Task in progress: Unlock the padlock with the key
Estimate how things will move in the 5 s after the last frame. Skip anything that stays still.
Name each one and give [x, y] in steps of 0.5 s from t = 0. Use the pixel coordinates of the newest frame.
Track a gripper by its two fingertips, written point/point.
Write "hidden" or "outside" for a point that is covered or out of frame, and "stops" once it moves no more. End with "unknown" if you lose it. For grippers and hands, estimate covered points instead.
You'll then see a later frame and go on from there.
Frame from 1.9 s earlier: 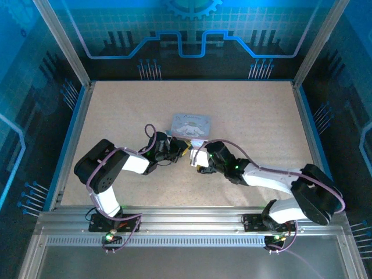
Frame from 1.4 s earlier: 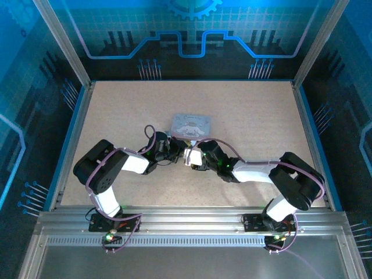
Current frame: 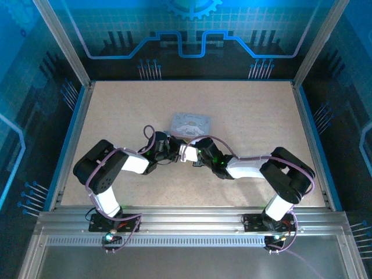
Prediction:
small blue padlock: hidden hidden hidden hidden [188, 144] [193, 143] [198, 142] [201, 144] stops
robot's left gripper: [188, 145]/[188, 145] [188, 144]/[188, 144] [187, 144]/[187, 144] [184, 147]/[187, 141] [165, 142]/[170, 133] [152, 134]/[161, 125] [164, 128]/[174, 121] [170, 128]/[179, 122] [170, 129]/[179, 123] [171, 132]/[179, 127] [170, 137]/[178, 132]
robot's right gripper: [192, 148]/[192, 148] [191, 146]/[191, 146] [189, 147]/[190, 147] [189, 148]/[189, 148] [191, 148]/[191, 148] [197, 147]/[197, 147] [201, 146]/[201, 146] [204, 149]/[207, 149] [210, 142]/[218, 142] [209, 131]/[219, 132] [203, 124]/[213, 126]

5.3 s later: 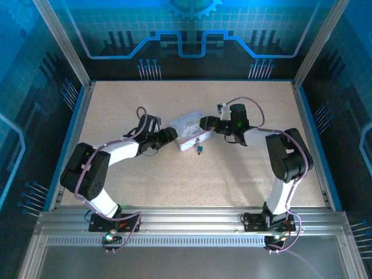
robot's left gripper: [167, 141]/[176, 136] [163, 141]/[174, 136] [180, 134]/[188, 132] [183, 136]/[190, 134] stops
robot's right gripper: [199, 122]/[210, 124] [209, 126]/[219, 127] [208, 138]/[216, 139] [198, 143]/[206, 145] [195, 141]/[202, 143] [193, 141]/[199, 142] [193, 140]/[197, 142] [195, 142]/[198, 144] [196, 143]/[198, 144] [197, 143]/[198, 144] [199, 142]/[199, 142]

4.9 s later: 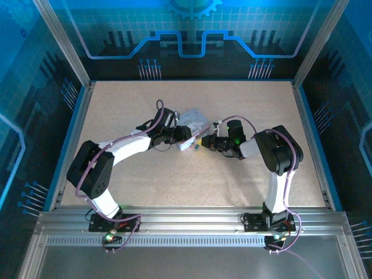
small blue padlock: [196, 146] [198, 142] [202, 140] [205, 136] [212, 141] [219, 158] [218, 168] [215, 175] stops
small metal key: [194, 151] [195, 147] [199, 145] [202, 142] [209, 147] [218, 164] [218, 175] [216, 181] stops
robot's left gripper: [182, 138]/[190, 135] [182, 138]/[190, 135] [181, 138]/[190, 135] [176, 131]/[186, 128] [150, 132]/[166, 128] [139, 137]/[157, 132] [138, 138]/[156, 133] stops
robot's right gripper: [198, 143]/[199, 143] [200, 139]/[200, 139] [204, 137]/[204, 138] [207, 133]/[207, 133] [214, 138]/[214, 138] [221, 152]/[222, 153] [219, 168]/[219, 168] [215, 172]/[216, 172] [214, 173]/[214, 173] stops

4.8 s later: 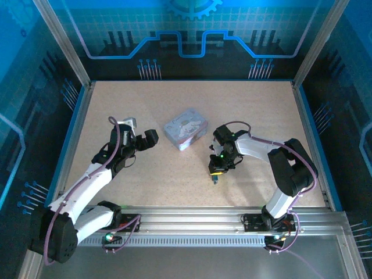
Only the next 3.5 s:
robot's left gripper: [136, 139]/[154, 134] [136, 138]/[153, 133] [133, 138]/[151, 133] [131, 138]/[148, 131] [124, 137]/[142, 129] [119, 134]/[139, 130] [122, 130]/[142, 130] [122, 130]/[141, 131]
robot's right gripper: [211, 173]/[214, 173] [212, 168]/[215, 168] [218, 147]/[224, 145] [238, 139]/[249, 137] [251, 131]/[272, 131] [251, 140]/[272, 140] [247, 132]/[266, 131] [239, 130]/[258, 127]

